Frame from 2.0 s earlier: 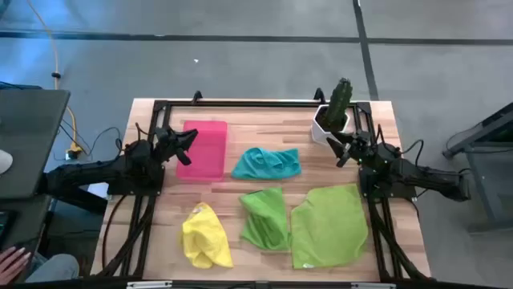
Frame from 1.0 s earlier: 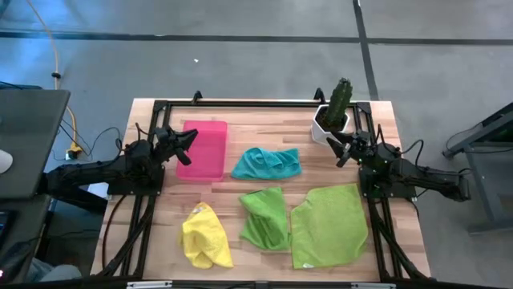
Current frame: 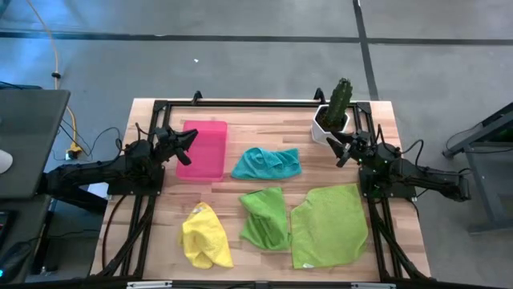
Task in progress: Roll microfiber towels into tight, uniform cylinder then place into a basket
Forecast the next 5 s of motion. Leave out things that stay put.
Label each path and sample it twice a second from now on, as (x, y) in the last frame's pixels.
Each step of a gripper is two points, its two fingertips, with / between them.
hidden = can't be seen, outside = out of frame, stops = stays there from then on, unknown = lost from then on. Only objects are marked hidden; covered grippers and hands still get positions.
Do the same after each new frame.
robot's left gripper: (198, 130)/(199, 131) (198, 130)/(199, 131) (198, 130)/(199, 131) (198, 130)/(199, 131) (198, 130)/(198, 131) (196, 128)/(197, 129) (190, 123)/(190, 123) (178, 116)/(178, 117) (222, 118)/(222, 119) (255, 159)/(255, 161) (254, 199)/(254, 200)

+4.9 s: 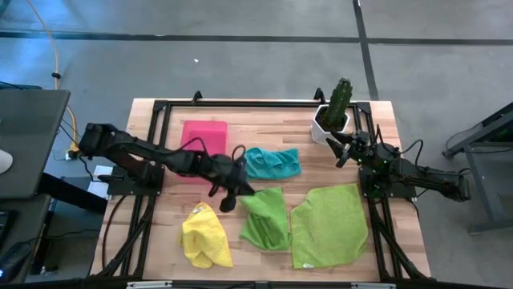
yellow towel: (205, 237) (205, 237) (204, 237) (204, 238) (192, 230) (183, 224) stops
robot's left gripper: (255, 194)/(255, 196) (250, 210)/(249, 212) (225, 217)/(225, 219) (202, 234)/(202, 235) (172, 209)/(173, 210) (176, 205)/(177, 206) (211, 195)/(212, 197) (229, 198)/(230, 199) stops
robot's right gripper: (326, 138)/(330, 133) (326, 138)/(330, 133) (326, 138)/(330, 133) (326, 138)/(330, 133) (326, 138)/(330, 133) (326, 138)/(330, 133) (330, 141)/(330, 134) (342, 142)/(340, 132) (322, 139)/(322, 130) (305, 186)/(302, 181) (311, 225)/(308, 217)

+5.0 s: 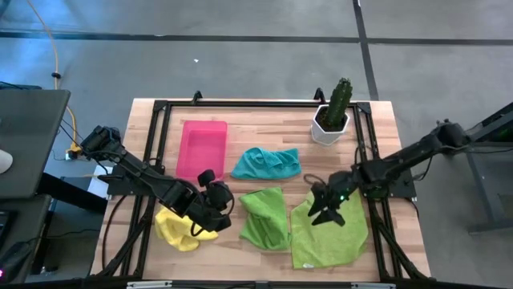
light green towel: (329, 227) (329, 227) (330, 227) (338, 222) (347, 212) stops
teal towel: (267, 164) (267, 164) (267, 164) (267, 164) (267, 164) (267, 164) (267, 164) (268, 165) (270, 166) (289, 169) (313, 172)
robot's right gripper: (311, 225)/(308, 217) (306, 235)/(302, 224) (311, 233)/(308, 223) (327, 223)/(324, 213) (353, 205)/(353, 195) (338, 203)/(338, 192) (294, 165)/(299, 156) (277, 160)/(282, 153) (276, 164)/(281, 157) (313, 172)/(319, 164) (344, 170)/(351, 162)

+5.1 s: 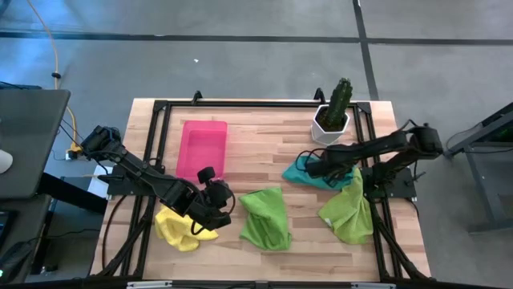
teal towel: (317, 173) (318, 173) (321, 173) (330, 170) stops
robot's left gripper: (232, 192)/(233, 193) (232, 192)/(233, 194) (232, 192)/(233, 194) (232, 192)/(233, 194) (232, 192)/(232, 194) (232, 192)/(233, 194) (232, 192)/(233, 194) (232, 190)/(233, 191) (231, 194)/(232, 195) (234, 196)/(235, 198) (234, 198)/(236, 204)
robot's right gripper: (342, 170)/(349, 162) (288, 167)/(294, 159) (298, 172)/(304, 164) (338, 169)/(343, 160) (352, 164)/(356, 155) (340, 159)/(348, 153) (307, 167)/(314, 160) (292, 168)/(299, 161) (273, 201)/(275, 192) (276, 191)/(279, 181) (276, 187)/(277, 177)

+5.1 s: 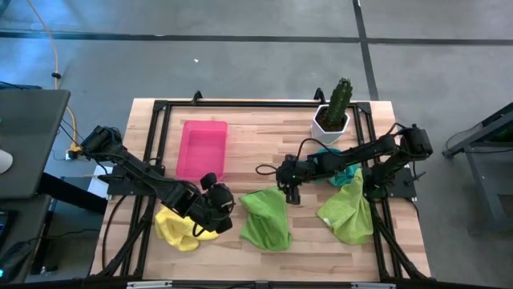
darker green towel: (266, 219) (266, 219) (266, 221) (266, 222) (269, 212) (269, 202) (271, 199) stops
robot's left gripper: (234, 196)/(236, 203) (234, 195)/(237, 202) (235, 193)/(238, 200) (236, 192)/(238, 199) (247, 190)/(248, 197) (261, 181)/(263, 189) (265, 185)/(266, 193) (270, 185)/(270, 193) stops
robot's right gripper: (278, 190)/(278, 180) (270, 193)/(268, 184) (272, 201)/(269, 194) (271, 198)/(271, 198) (272, 190)/(272, 190) (273, 187)/(273, 187) (272, 183)/(272, 183) stops

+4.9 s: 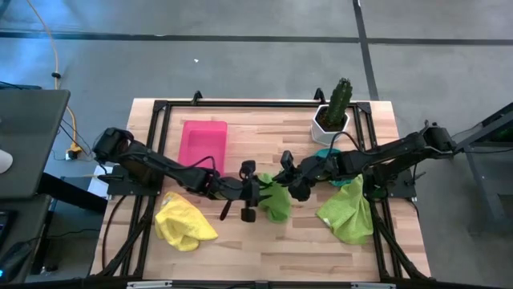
robot's left gripper: (273, 186)/(273, 194) (267, 188)/(267, 195) (261, 194)/(261, 201) (260, 197)/(260, 198) (251, 201)/(251, 201) stops
robot's right gripper: (273, 180)/(273, 180) (273, 180)/(273, 180) (273, 179)/(273, 179) (274, 189)/(274, 188) (292, 201)/(290, 195) (286, 208)/(283, 202) (285, 209)/(283, 203) (284, 207)/(283, 202) (285, 210)/(284, 209) (284, 212)/(283, 207) (284, 206)/(283, 204)

